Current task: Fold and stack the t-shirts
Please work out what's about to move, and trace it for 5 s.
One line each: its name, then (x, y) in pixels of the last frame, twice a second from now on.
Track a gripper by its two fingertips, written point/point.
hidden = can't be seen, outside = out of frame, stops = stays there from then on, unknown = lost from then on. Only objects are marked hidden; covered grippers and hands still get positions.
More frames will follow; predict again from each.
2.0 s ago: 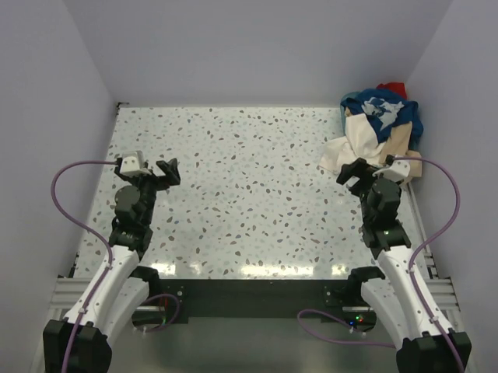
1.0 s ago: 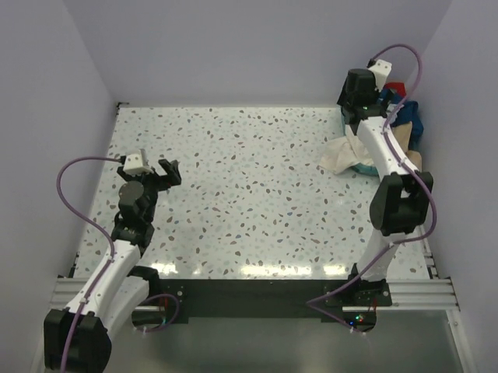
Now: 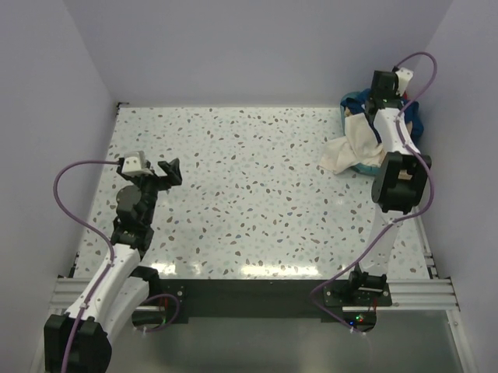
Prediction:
blue printed t-shirt: (384, 113) (362, 113) (340, 111) (344, 121) (345, 127) (338, 129) (336, 130) (342, 126) (349, 122) (347, 126) (345, 130)
tan t-shirt: (398, 148) (384, 156) (357, 162) (356, 162) (355, 159) (352, 156) (351, 156) (354, 154) (361, 152) (360, 154) (360, 156)
robot's right gripper: (386, 111)/(386, 111) (393, 71)/(393, 71) (364, 54)/(364, 54) (370, 46)/(373, 46) (381, 79)/(391, 83) (344, 96)/(361, 102) (343, 112)/(346, 113) (371, 103)/(372, 103) (405, 93)/(406, 93) (397, 99)/(410, 105) (361, 109)/(375, 115)

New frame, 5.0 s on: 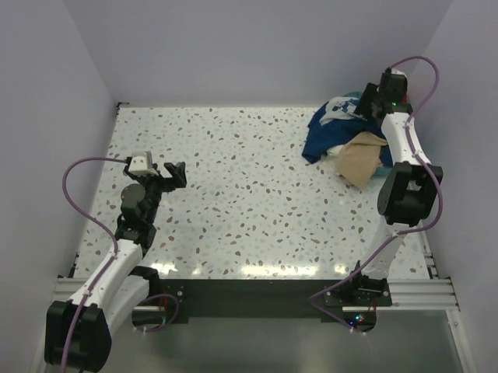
blue printed t-shirt: (345, 130) (345, 130) (347, 123) (354, 103) (361, 84) (308, 106) (276, 131) (256, 155) (238, 177) stops
tan t-shirt: (360, 156) (360, 156) (359, 155) (358, 152) (356, 148) (356, 144) (357, 142) stops
robot's left gripper: (157, 163)/(183, 162) (157, 163)/(183, 162) (157, 163)/(183, 162) (157, 163)/(183, 162) (157, 163)/(183, 162) (150, 166)/(176, 160) (150, 171)/(174, 163) (184, 195)/(205, 193) (192, 204)/(212, 203) (202, 202)/(219, 202) (215, 200)/(215, 200)
robot's right gripper: (359, 111)/(373, 117) (356, 121)/(363, 123) (368, 112)/(368, 112) (411, 47)/(411, 47) (387, 26)/(387, 26) (331, 8)/(331, 8) (253, 112)/(271, 110) (274, 165)/(292, 165) (284, 166)/(300, 168) (279, 165)/(293, 167) (278, 163)/(278, 163)

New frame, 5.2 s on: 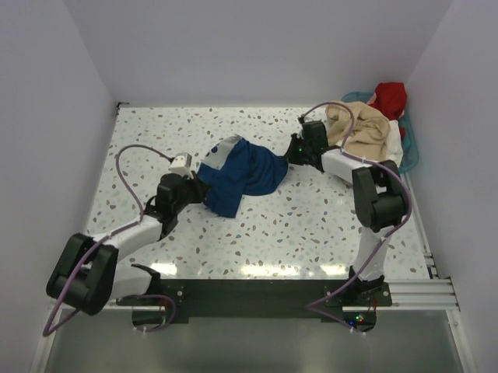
robot's left gripper: (208, 185)/(209, 185) (159, 151)/(159, 150) (129, 147)/(130, 147) (144, 148)/(170, 143) (127, 181)/(152, 170) (126, 188)/(149, 175) (126, 186)/(149, 174) (126, 186)/(149, 173) (137, 186)/(158, 174) (135, 188)/(156, 176) (146, 191)/(160, 183)
robot's right gripper: (284, 159)/(284, 159) (323, 133)/(323, 133) (362, 125)/(362, 125) (322, 109)/(342, 112) (310, 163)/(328, 165) (289, 204)/(304, 203) (284, 219)/(299, 216) (291, 219)/(294, 218) (298, 199)/(298, 199) (303, 194)/(303, 194) (303, 193)/(303, 193)

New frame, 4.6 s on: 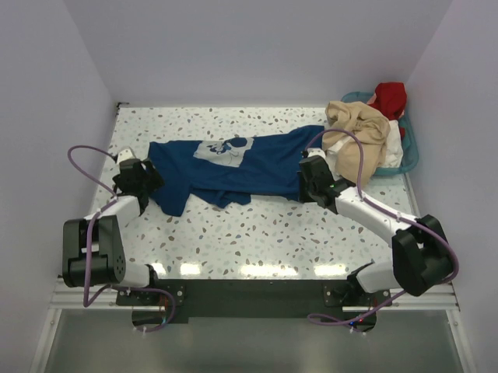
blue printed t-shirt: (236, 169) (235, 169) (235, 169) (234, 169) (234, 169) (234, 169) (234, 169) (234, 169) (232, 166) (215, 167) (218, 173)
robot's left gripper: (138, 189)/(157, 178) (150, 190)/(158, 186) (148, 175)/(148, 175) (136, 173)/(152, 165) (134, 199)/(147, 191) (137, 203)/(146, 198) (137, 199)/(145, 194) (141, 193)/(141, 193) (131, 166)/(131, 166) (85, 113)/(85, 113) (94, 63)/(94, 63)
robot's right gripper: (303, 194)/(303, 194) (303, 193)/(303, 193) (306, 192)/(306, 192) (310, 191)/(310, 191) (308, 191)/(308, 191) (308, 191)/(308, 191) (308, 191)/(308, 191) (308, 190)/(308, 190) (311, 185)/(311, 185) (342, 157)/(342, 157) (332, 122)/(332, 122)

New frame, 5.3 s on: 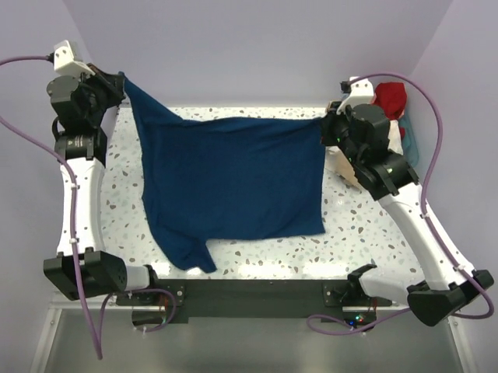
blue printed t-shirt: (227, 179) (214, 142) (217, 161) (234, 220) (246, 229) (246, 228) (242, 215) (236, 200) (235, 198) (235, 198) (233, 191)
robot's left gripper: (120, 75)/(120, 75) (64, 27)/(64, 27) (45, 19)/(45, 19) (153, 111)/(170, 104) (180, 158)/(199, 154) (190, 176)/(209, 171) (192, 150)/(210, 145) (190, 138)/(207, 132) (170, 151)/(191, 145) (168, 190)/(189, 184) (170, 174)/(191, 168)
robot's right gripper: (321, 119)/(321, 119) (370, 112)/(370, 112) (395, 102)/(395, 102) (309, 124)/(333, 124) (290, 152)/(315, 151) (285, 180)/(308, 179) (279, 177)/(301, 176) (273, 166)/(295, 166) (270, 173)/(293, 171) (273, 195)/(296, 193) (271, 190)/(294, 188)

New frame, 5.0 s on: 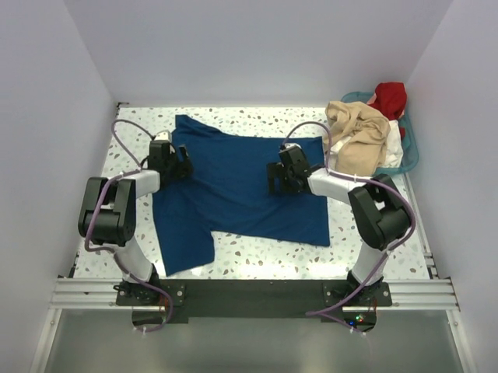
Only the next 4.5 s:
blue printed t-shirt: (233, 190) (233, 177) (233, 171) stops
robot's left gripper: (170, 173)/(191, 167) (170, 156)/(190, 149) (164, 156)/(184, 149) (150, 195)/(172, 184) (153, 221)/(167, 210) (161, 233)/(171, 225) (163, 235)/(171, 228) (169, 231)/(169, 231) (171, 226)/(171, 226) (173, 218)/(173, 218)
robot's right gripper: (271, 189)/(294, 187) (269, 173)/(292, 172) (269, 164)/(291, 164) (273, 170)/(295, 170) (280, 185)/(303, 185) (283, 184)/(306, 184) (283, 184)/(307, 184) (284, 184)/(308, 184) (301, 200)/(323, 202) (313, 213)/(327, 215)

